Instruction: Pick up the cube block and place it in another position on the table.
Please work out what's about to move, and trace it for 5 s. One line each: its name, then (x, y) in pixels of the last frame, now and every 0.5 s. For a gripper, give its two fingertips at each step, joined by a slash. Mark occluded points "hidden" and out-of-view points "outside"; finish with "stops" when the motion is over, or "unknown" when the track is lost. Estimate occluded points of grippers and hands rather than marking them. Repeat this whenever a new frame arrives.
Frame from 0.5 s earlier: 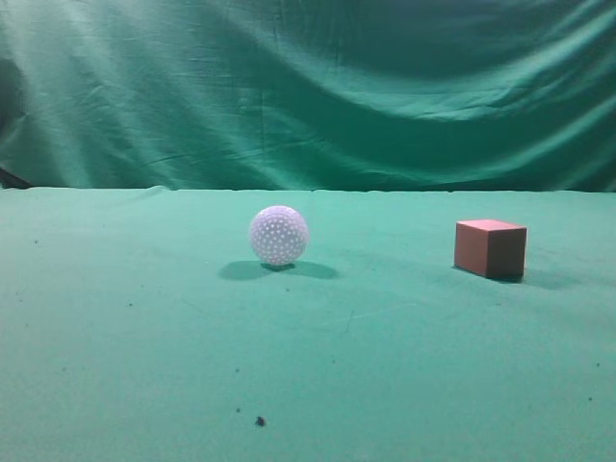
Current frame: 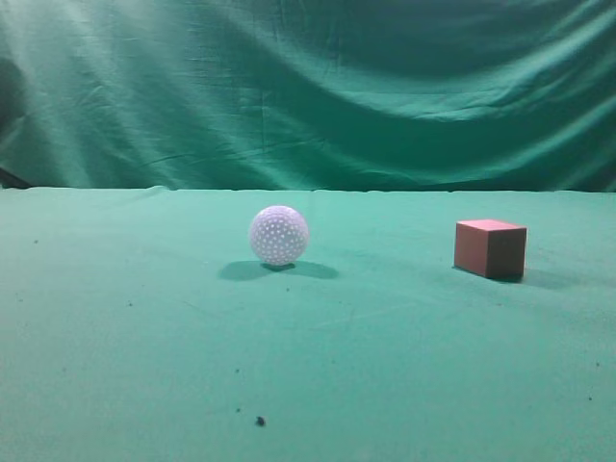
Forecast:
red cube block: (490, 248) (490, 248) (490, 248) (490, 248) (490, 248) (490, 248) (489, 240) (487, 227) (481, 220) (473, 215) (467, 210)
black robot gripper: outside outside outside outside outside (475, 141)/(560, 146) (477, 170)/(547, 170) (480, 215)/(525, 207) (471, 210)/(518, 204) (460, 198)/(513, 194) (450, 188)/(508, 186)

